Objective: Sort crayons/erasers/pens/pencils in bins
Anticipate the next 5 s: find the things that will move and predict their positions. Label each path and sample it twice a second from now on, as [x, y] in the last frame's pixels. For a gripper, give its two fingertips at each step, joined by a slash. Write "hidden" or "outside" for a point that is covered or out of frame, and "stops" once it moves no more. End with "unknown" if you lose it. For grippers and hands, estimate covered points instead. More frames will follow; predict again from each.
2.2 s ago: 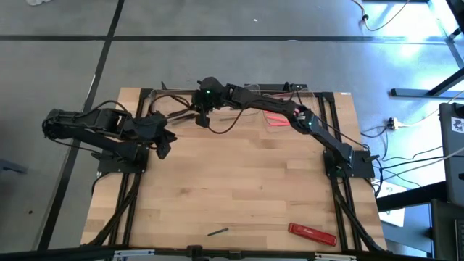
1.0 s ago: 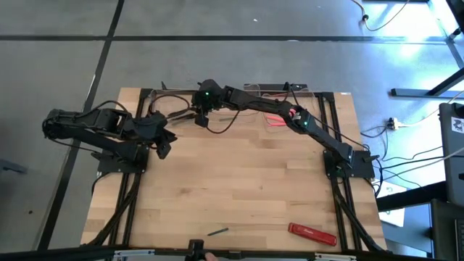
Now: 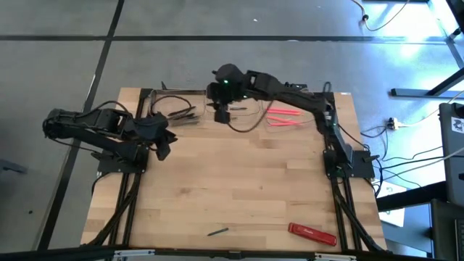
robot's left gripper: [176, 136]/[177, 139] [190, 154]/[190, 158] [196, 173]/[195, 176] [192, 184]/[191, 188] [180, 193]/[179, 196] [184, 191]/[184, 195] [184, 192]/[184, 196] [182, 188]/[183, 191] stops
robot's right gripper: [207, 104]/[207, 97] [226, 131]/[226, 123] [248, 154]/[247, 146] [249, 171]/[247, 164] [237, 204]/[234, 197] [232, 215]/[229, 208] [219, 215]/[217, 208] [223, 227]/[220, 220] [223, 235]/[220, 229] [222, 230]/[219, 223] [222, 227]/[219, 222]

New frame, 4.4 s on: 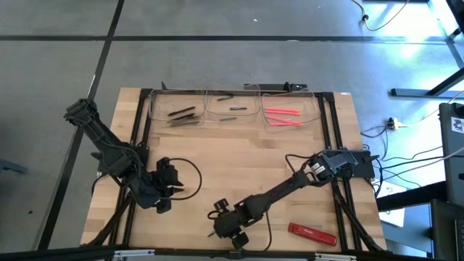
blue-grey crayon: [217, 231] [217, 231] [217, 231] [216, 230] [216, 230] [213, 224] [206, 203] [202, 181] hidden hidden [232, 109]
robot's left gripper: [183, 186]/[183, 190] [183, 186]/[183, 190] [183, 186]/[183, 190] [183, 186]/[183, 190] [183, 186]/[183, 190] [183, 187]/[183, 190] [182, 187]/[182, 191] [174, 170]/[174, 173] [177, 148]/[178, 152] [179, 131]/[181, 134] [179, 129]/[181, 132]
robot's right gripper: [222, 231]/[219, 224] [222, 228]/[219, 222] [223, 228]/[220, 224] [226, 227]/[224, 223] [226, 226]/[225, 225] [221, 222]/[221, 221] [214, 205]/[214, 203] [210, 165]/[210, 163] [219, 118]/[219, 117] [236, 101]/[236, 100] [238, 107]/[238, 106]

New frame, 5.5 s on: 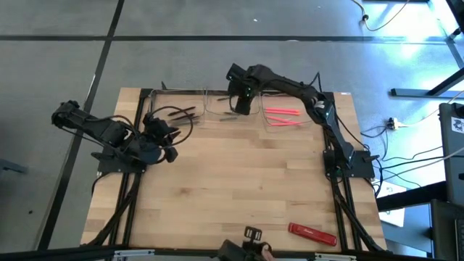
robot's left gripper: [179, 129]/[181, 132] [168, 125]/[168, 125] [169, 131]/[169, 131] [172, 136]/[172, 136] [180, 142]/[180, 142] stops
robot's right gripper: [243, 103]/[244, 98] [244, 107]/[244, 107] [259, 114]/[260, 114] [281, 124]/[281, 123] [289, 136]/[289, 136] [294, 141]/[294, 140] [292, 144]/[292, 143] stops

